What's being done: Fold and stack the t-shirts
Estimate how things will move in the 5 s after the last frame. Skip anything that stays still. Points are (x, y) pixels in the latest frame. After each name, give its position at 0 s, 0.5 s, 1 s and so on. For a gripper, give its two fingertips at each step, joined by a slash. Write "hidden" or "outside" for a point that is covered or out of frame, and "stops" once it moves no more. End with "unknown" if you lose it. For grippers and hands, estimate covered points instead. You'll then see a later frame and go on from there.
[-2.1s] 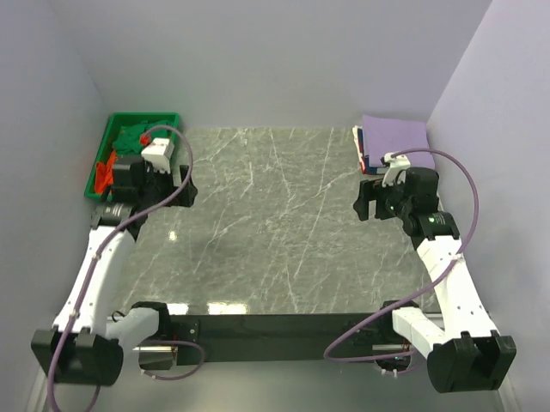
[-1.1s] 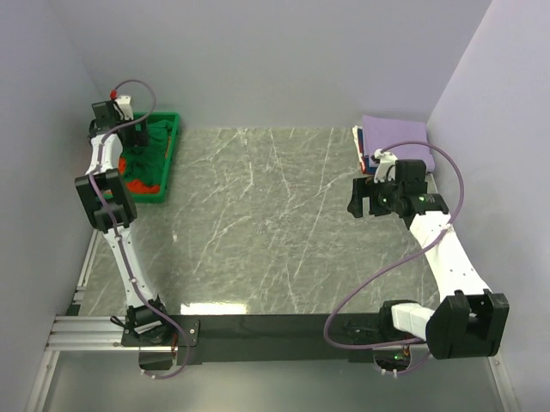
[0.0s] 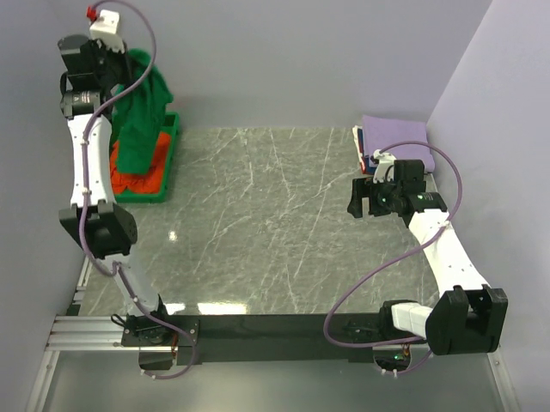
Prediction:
green t-shirt: (139, 110) (244, 116) (281, 176) (288, 204) (288, 204) (284, 215) (282, 233) (284, 239) stops
robot's left gripper: (136, 62)/(136, 62) (218, 48)/(218, 48) (176, 205)/(197, 205) (223, 235)/(234, 254) (240, 241)/(249, 262) (227, 266)/(227, 266) (200, 280)/(200, 284) (222, 209)/(229, 226) (271, 219)/(272, 238) (281, 234)/(280, 236) (247, 187)/(247, 187)
robot's right gripper: (349, 209)/(373, 205) (350, 208)/(375, 205) (355, 220)/(379, 213) (356, 239)/(371, 234) (353, 231)/(369, 226) (359, 232)/(359, 232) (366, 270)/(372, 264) (353, 243)/(360, 239) (348, 241)/(354, 239) (352, 251)/(359, 249) (360, 254)/(366, 253)

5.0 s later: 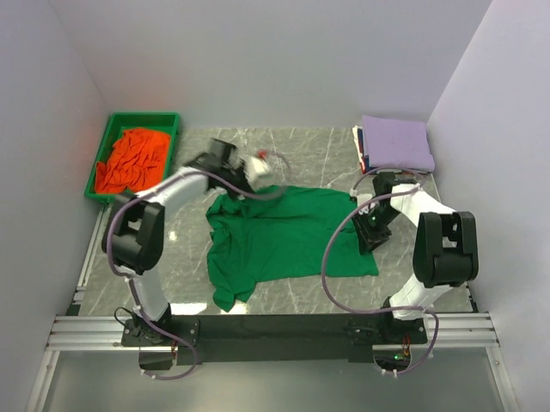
green t-shirt: (282, 238) (277, 230) (274, 227) (275, 227) (275, 227) (275, 227) (276, 217) (281, 173) (266, 147) (265, 190) (274, 193)
robot's left gripper: (252, 194)/(252, 194) (211, 163)/(211, 163) (212, 155)/(213, 156) (212, 157)/(212, 157) (213, 158)/(213, 158) (214, 159)/(214, 159) (215, 153)/(215, 153) (187, 96)/(187, 96) (151, 82)/(151, 82) (85, 102)/(85, 102) (144, 87)/(144, 87)
robot's right gripper: (361, 253)/(367, 252) (355, 269)/(360, 267) (345, 260)/(350, 257) (347, 176)/(356, 174) (348, 189)/(358, 187) (352, 194)/(361, 192) (357, 194)/(357, 194) (378, 120)/(378, 120) (411, 120)/(411, 120) (467, 128)/(467, 128) (400, 104)/(400, 104)

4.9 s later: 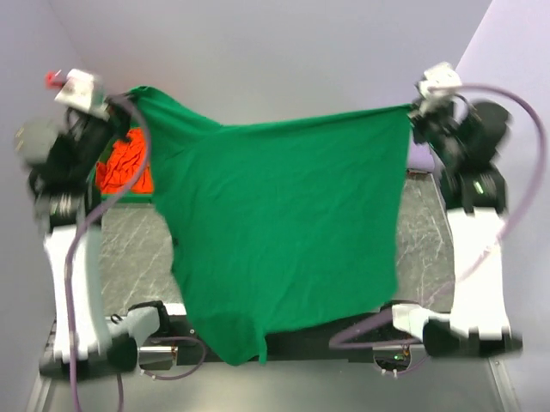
green t-shirt: (275, 219) (273, 119) (278, 133) (276, 159) (272, 185) (272, 191) (272, 191) (273, 193) (273, 195) (272, 196) (271, 213)
robot's left gripper: (134, 93)/(134, 93) (142, 13)/(142, 13) (186, 120)/(186, 120) (193, 175)/(193, 175) (191, 248)/(190, 261) (206, 225)/(207, 236) (222, 230)/(227, 235) (237, 246)/(238, 248) (239, 261)/(239, 273) (206, 217)/(209, 220) (195, 254)/(195, 255)
robot's right gripper: (411, 105)/(411, 105) (401, 35)/(401, 35) (368, 118)/(368, 118) (365, 162)/(365, 162) (368, 240)/(370, 231) (360, 206)/(362, 202) (355, 222)/(357, 220) (357, 222)/(359, 220) (358, 222)/(360, 220) (355, 227)/(357, 225) (364, 243)/(365, 241)

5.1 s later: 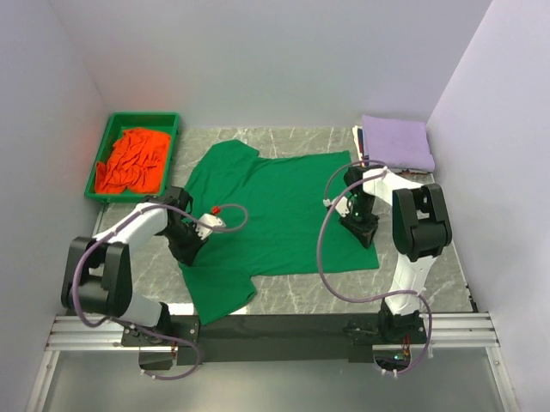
robot's left gripper: (191, 264)/(192, 264) (208, 182)/(209, 183) (217, 147)/(220, 147) (213, 157)/(215, 157) (199, 155)/(208, 155) (192, 168)/(200, 172) (185, 237)/(191, 241) (178, 257)/(183, 262) (185, 175)/(197, 185) (190, 148)/(204, 153) (192, 146)/(206, 150)
robot's right gripper: (366, 247)/(368, 245) (348, 204)/(349, 203) (336, 162)/(337, 162) (342, 175)/(342, 175) (338, 178)/(348, 174) (349, 211)/(354, 208) (359, 258)/(361, 256) (358, 273)/(361, 271) (344, 168)/(354, 163) (342, 155)/(358, 149) (340, 161)/(354, 156)

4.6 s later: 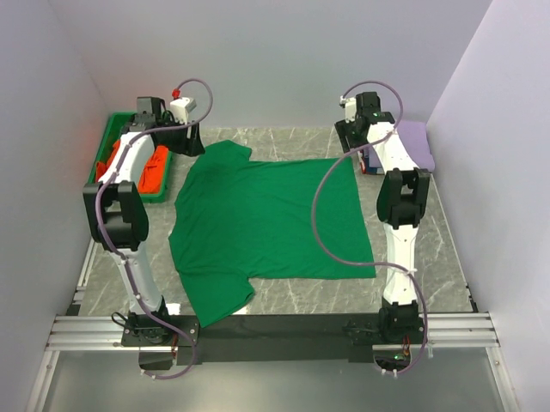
robot's left gripper: (191, 147)/(205, 151) (193, 146)/(207, 150) (194, 143)/(207, 146) (194, 145)/(208, 148) (197, 153)/(209, 156) (211, 148)/(225, 153) (210, 145)/(224, 151) (223, 144)/(223, 145) (216, 134)/(216, 134) (210, 127)/(210, 127) (197, 148)/(197, 148)
robot's right gripper: (343, 151)/(359, 146) (340, 163)/(353, 158) (339, 167)/(351, 162) (340, 170)/(351, 164) (350, 177)/(354, 175) (352, 178)/(352, 178) (352, 178)/(352, 178) (352, 178)/(352, 178) (352, 166)/(352, 166) (352, 161)/(352, 161) (352, 168)/(352, 168)

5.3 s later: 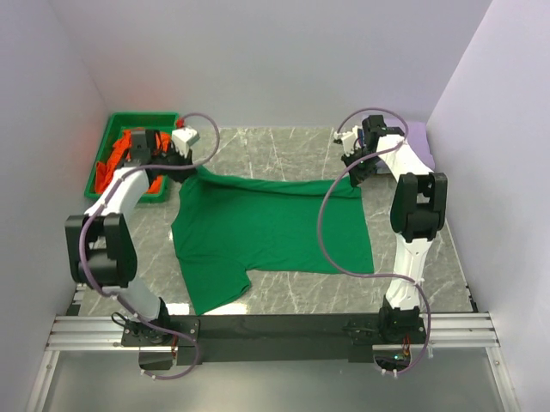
robot's left gripper: (197, 171)/(197, 171) (199, 201)/(199, 201) (200, 211)/(200, 211) (197, 204)/(203, 211) (220, 193)/(228, 200) (229, 199)/(235, 204) (235, 202)/(241, 208) (229, 189)/(237, 195) (234, 200)/(237, 203) (239, 217)/(239, 218) (232, 232)/(236, 239)
robot's right gripper: (353, 185)/(353, 185) (354, 189)/(354, 189) (355, 195)/(355, 194) (358, 196)/(365, 188) (346, 203)/(352, 198) (353, 212)/(354, 211) (356, 210)/(358, 207) (346, 203)/(352, 198) (347, 208)/(353, 203) (351, 213)/(355, 211) (355, 200)/(358, 198)

